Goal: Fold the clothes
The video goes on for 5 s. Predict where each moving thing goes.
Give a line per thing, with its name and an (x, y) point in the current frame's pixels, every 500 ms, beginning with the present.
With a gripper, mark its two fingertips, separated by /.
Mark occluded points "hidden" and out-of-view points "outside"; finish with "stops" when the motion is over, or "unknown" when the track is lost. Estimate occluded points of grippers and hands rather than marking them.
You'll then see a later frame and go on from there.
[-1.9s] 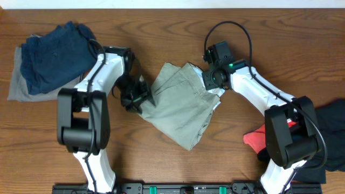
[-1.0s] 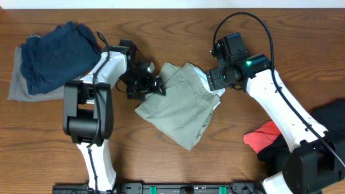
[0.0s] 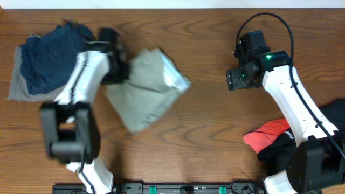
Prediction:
folded khaki shorts: (146, 88) (119, 67) (104, 56) (106, 60) (105, 60) (102, 60) (101, 60) (94, 52) (82, 38) (64, 52) (65, 54)
robot's left gripper: (119, 75)/(120, 75) (68, 36)/(68, 36) (80, 58)/(81, 58) (81, 68)/(96, 64) (70, 63)/(87, 58) (53, 60)/(74, 53) (65, 64)/(79, 57) (79, 47)/(79, 46) (51, 17)/(52, 17) (23, 52)/(27, 49) (24, 39)/(45, 25)

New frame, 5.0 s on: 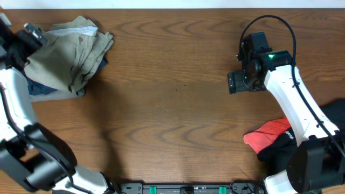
robot's left gripper: (24, 39)/(45, 25) (103, 66)/(126, 58) (97, 104)/(124, 97) (80, 105)/(110, 100) (77, 109)/(108, 105) stops
robot's right gripper: (232, 86)/(256, 84) (236, 80)/(262, 84) (249, 102)/(275, 110) (261, 101)/(290, 108) (264, 116)/(293, 124) (263, 122)/(293, 131) (262, 112)/(293, 114) (256, 105)/(286, 104) (250, 109)/(281, 105) stops

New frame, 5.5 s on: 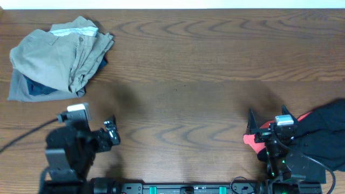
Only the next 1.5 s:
robot's left gripper: (80, 115)/(110, 111) (87, 113)/(114, 110) (90, 109)/(117, 107) (90, 109)/(117, 107)

